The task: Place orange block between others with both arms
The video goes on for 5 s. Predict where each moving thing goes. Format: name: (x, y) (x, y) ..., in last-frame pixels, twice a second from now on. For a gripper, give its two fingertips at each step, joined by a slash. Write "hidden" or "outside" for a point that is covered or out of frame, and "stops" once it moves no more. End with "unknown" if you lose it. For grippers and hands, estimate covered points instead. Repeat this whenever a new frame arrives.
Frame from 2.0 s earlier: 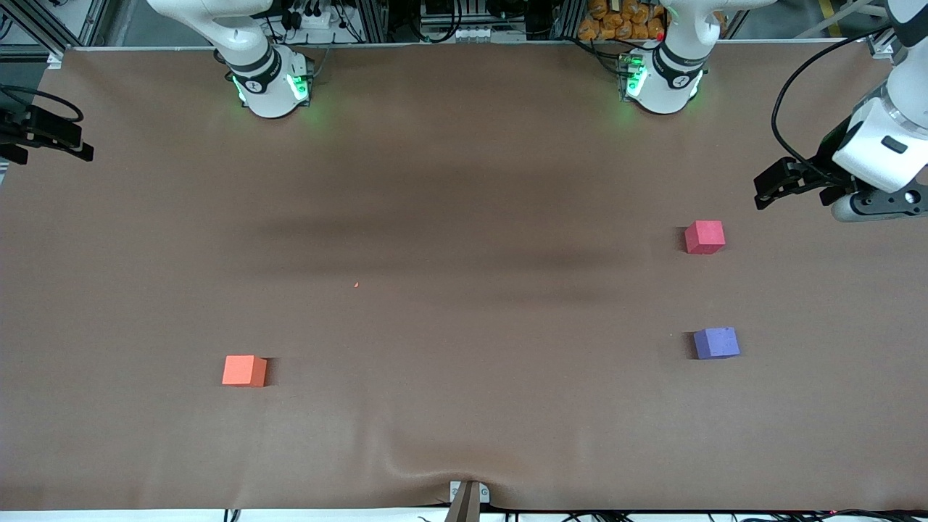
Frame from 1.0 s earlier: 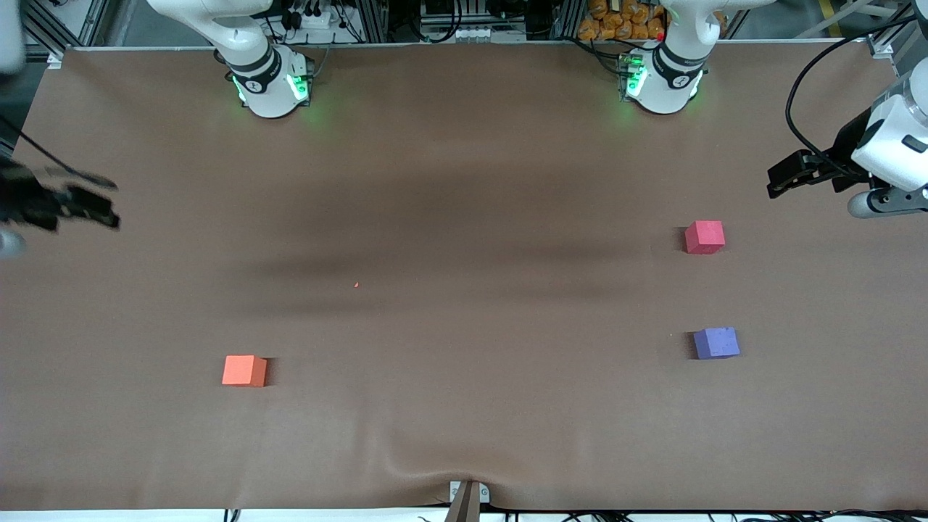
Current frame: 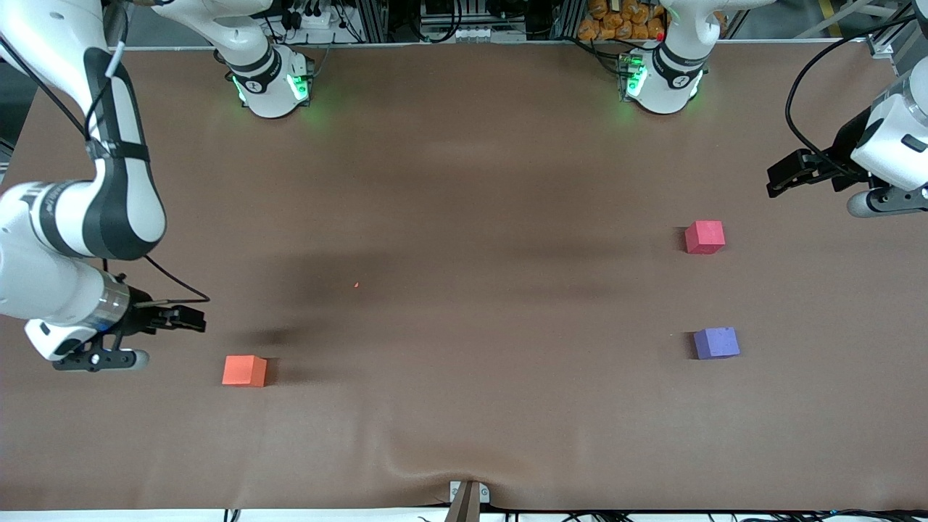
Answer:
orange block: (245, 371) (245, 371) (245, 371) (245, 371) (245, 371) (245, 371) (245, 371) (246, 372) (247, 373) (262, 371) (322, 359)
robot's right gripper: (156, 329)/(201, 327) (180, 344)/(222, 343) (182, 358)/(226, 356) (205, 363)/(246, 366) (210, 364)/(249, 367) (210, 369)/(249, 373) (215, 369)/(252, 374) (222, 369)/(259, 373) (230, 371)/(258, 374) (233, 374)/(255, 376) (255, 385)/(278, 385)

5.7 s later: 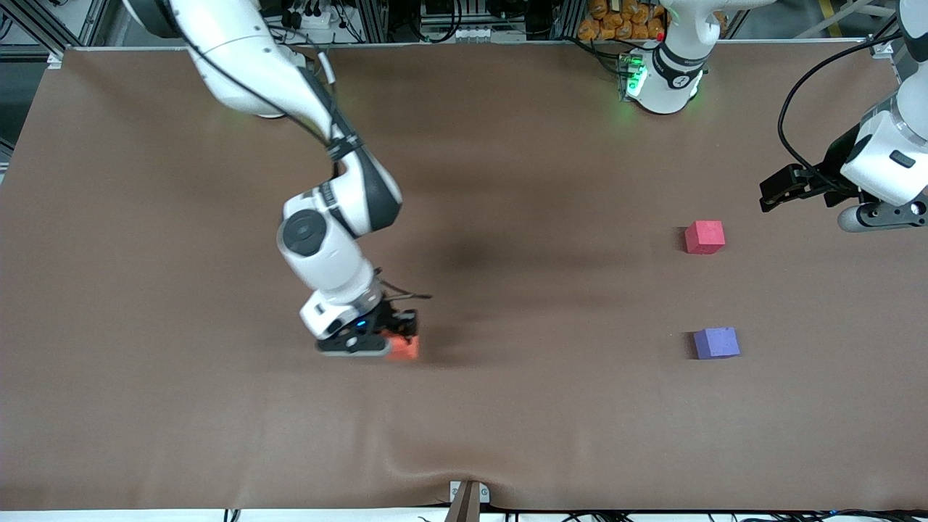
orange block: (400, 344) (451, 311) (501, 279) (533, 258) (543, 251) stops
robot's left gripper: (765, 207)/(823, 202) (764, 207)/(822, 202) (761, 209)/(819, 204) (761, 209)/(819, 204) (761, 209)/(818, 204) (759, 212)/(816, 207) (758, 212)/(815, 208) (732, 230)/(788, 226) (663, 253)/(714, 247) (592, 274)/(638, 265) (558, 268)/(600, 255)
robot's right gripper: (382, 342)/(406, 342) (454, 308)/(476, 307) (500, 273)/(521, 271) (521, 252)/(542, 248) (524, 246)/(552, 242) (516, 257)/(553, 253) (487, 264)/(526, 264) (371, 261)/(411, 270) (268, 259)/(308, 274) (161, 229)/(208, 240) (82, 218)/(141, 217)

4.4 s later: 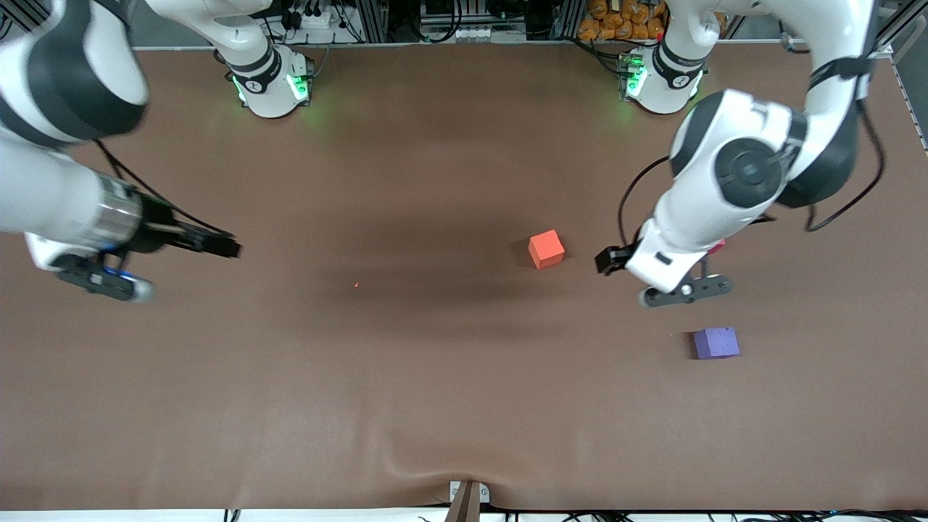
orange block: (545, 249) (545, 249) (545, 249) (545, 249) (545, 249) (545, 249) (545, 250) (545, 251) (551, 255) (589, 275) (627, 291)
robot's left gripper: (607, 270)/(655, 261) (562, 272)/(605, 259) (541, 265)/(581, 250) (541, 255)/(578, 241) (534, 249)/(570, 234) (533, 251)/(568, 236) (532, 252)/(565, 237) (530, 253)/(563, 238) (536, 252)/(554, 243) (560, 278)/(579, 270) (620, 287)/(640, 281)
robot's right gripper: (189, 237)/(234, 250) (93, 218)/(150, 220) (42, 216)/(104, 215) (81, 217)/(136, 213) (56, 213)/(114, 210) (62, 214)/(121, 209) stops

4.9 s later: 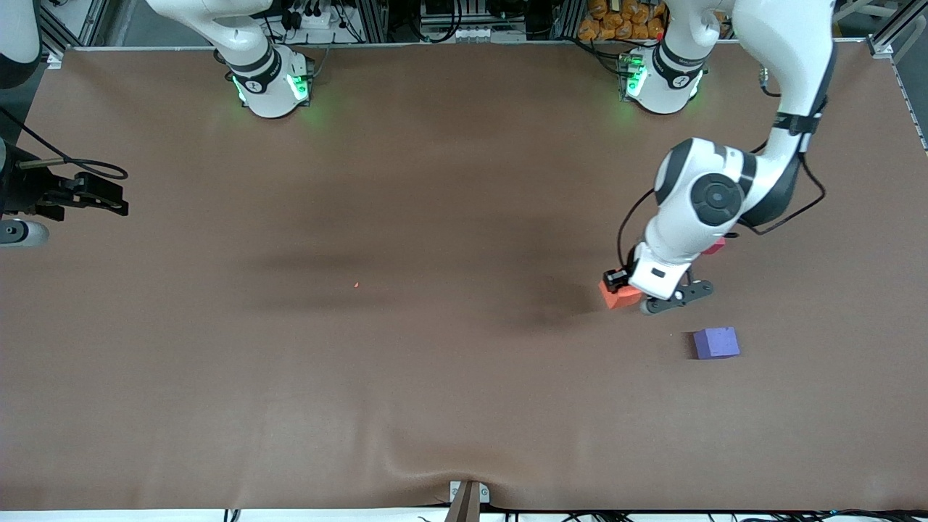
orange block: (621, 291) (657, 288) (702, 284) (713, 281) (707, 284) stops
robot's left gripper: (612, 288)/(633, 281) (651, 286)/(673, 280) (695, 284)/(717, 280) (707, 281)/(728, 277) (699, 284)/(719, 281) (710, 289)/(731, 285) (707, 289)/(727, 286) (706, 290)/(726, 287) (704, 290)/(724, 288) (699, 291)/(736, 288) (715, 304)/(755, 300)
robot's right gripper: (66, 215)/(124, 210) (66, 215)/(124, 210) (67, 212)/(125, 207) (63, 181)/(116, 181) (53, 173)/(108, 174) (29, 169)/(89, 173) (32, 170)/(92, 173) (40, 171)/(101, 174) (43, 172)/(104, 174) stops

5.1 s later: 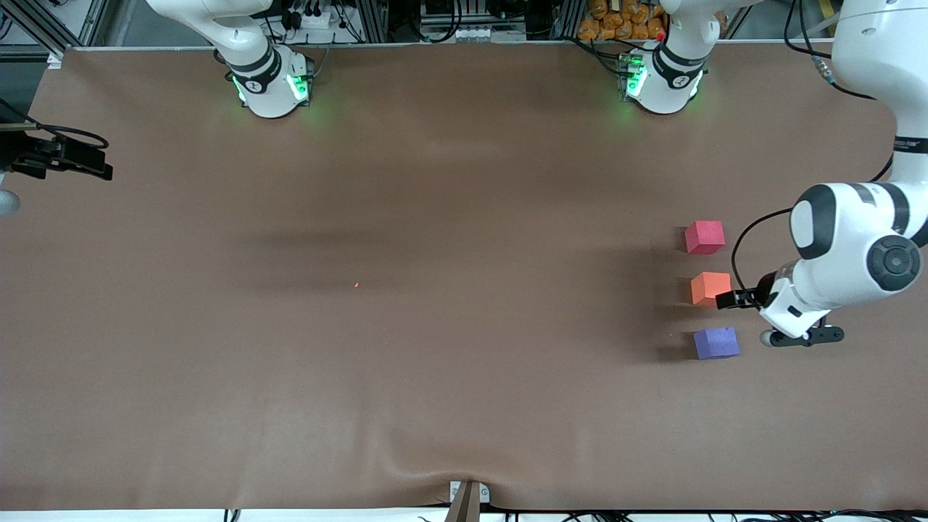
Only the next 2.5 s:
robot's left gripper: (720, 305)/(761, 301) (735, 297)/(780, 293) (769, 262)/(822, 258) (784, 243)/(840, 238) (794, 223)/(853, 218) (779, 199)/(839, 195)

